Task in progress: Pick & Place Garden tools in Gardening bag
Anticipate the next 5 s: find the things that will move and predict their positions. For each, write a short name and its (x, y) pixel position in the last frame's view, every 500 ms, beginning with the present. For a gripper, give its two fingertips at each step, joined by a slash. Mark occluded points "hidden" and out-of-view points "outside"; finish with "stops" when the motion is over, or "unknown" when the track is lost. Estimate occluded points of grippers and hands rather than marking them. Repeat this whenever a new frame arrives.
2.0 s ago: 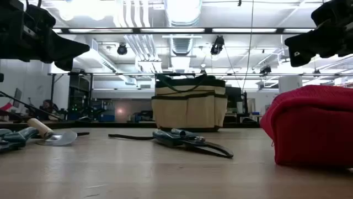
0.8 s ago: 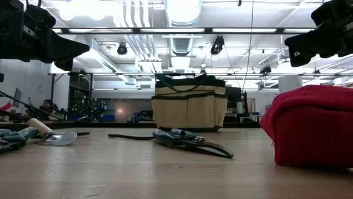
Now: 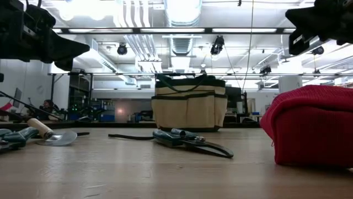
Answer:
beige and green gardening bag: (189, 104) (189, 104) (189, 104) (189, 104) (189, 104) (190, 104) (191, 104) (192, 105) (195, 106) (199, 106) (203, 106)
robot's right gripper: (286, 15)/(286, 15) (264, 49)/(262, 51) (224, 57)/(223, 56) (210, 77)/(208, 75) (208, 88)/(206, 85) (207, 83)/(207, 83) (202, 75)/(202, 75) (204, 72)/(204, 72) (209, 76)/(209, 76) (214, 79)/(214, 80) (218, 83)/(221, 84)

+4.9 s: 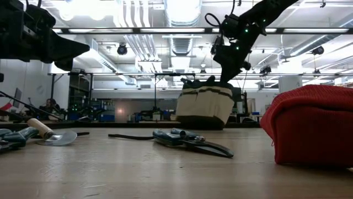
beige and green gardening bag: (205, 106) (196, 106) (198, 107) (198, 107) (197, 106) (188, 99) (184, 96) (180, 100) stops
robot's right gripper: (220, 83)/(223, 84) (219, 80)/(224, 80) (210, 72)/(210, 73) (209, 88)/(209, 87) (206, 94)/(205, 93) (192, 78)/(192, 78) (191, 73)/(191, 73) (191, 70)/(188, 71) (192, 53)/(186, 57) (211, 37)/(201, 44) (264, 48)/(245, 58)

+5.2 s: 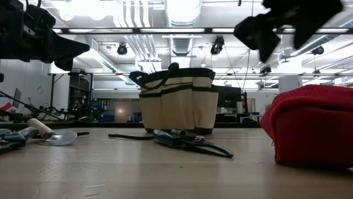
rolled red cloth: (314, 126) (314, 126) (312, 127) (264, 82) (189, 32) (177, 61) (173, 72) hidden hidden hidden hidden
robot's right gripper: (295, 48)/(265, 61) (334, 48)/(281, 63) (329, 120)/(292, 120) (243, 50)/(243, 50) (197, 17)/(197, 17) (180, 56)/(180, 56) (178, 61)/(181, 60) (195, 21)/(193, 28) (260, 23)/(251, 37) (277, 68)/(270, 77) (241, 71)/(236, 83)

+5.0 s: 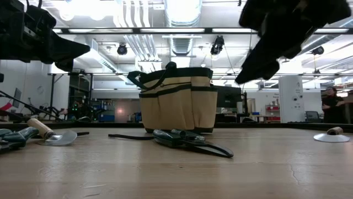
green-handled pruning shears: (189, 142) (189, 142) (196, 139) (203, 135) (208, 133) (208, 137) (209, 137) (209, 137) (209, 138) (207, 105) (204, 50)
robot's right gripper: (241, 71)/(236, 83) (185, 108)/(190, 112) (175, 133)/(181, 132) (181, 135)/(182, 134) (181, 107)/(181, 107) (199, 109)/(198, 109) (188, 108)/(186, 107) (186, 131)/(185, 126) (197, 142)/(195, 140) (203, 134)/(202, 133) (194, 45)/(193, 47)

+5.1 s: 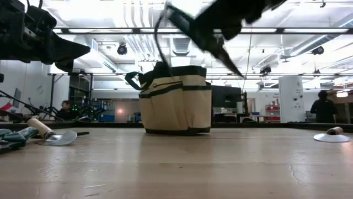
green-handled pruning shears: (203, 39) (203, 37) (191, 48) (192, 51) (193, 54) (194, 57) (197, 66) (201, 74) (208, 79) (213, 84) (213, 84)
robot's right gripper: (194, 24)/(193, 26) (198, 17)/(198, 20) (184, 36)/(185, 38) (186, 34)/(187, 35) (184, 46)/(185, 47) (186, 48)/(187, 49) (188, 60)/(191, 59) (189, 61)/(194, 61) (200, 65)/(204, 66) (211, 59)/(214, 60) (196, 46)/(196, 49)

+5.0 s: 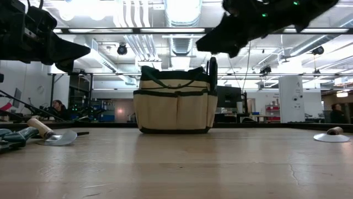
robot's right gripper: (196, 46)/(196, 49) (170, 65)/(171, 65) (160, 65)/(161, 65) (162, 73)/(163, 73) (167, 74)/(167, 74) (176, 43)/(175, 44) (192, 3)/(189, 8) outside (251, 0)/(248, 2) (255, 0)/(252, 2) outside

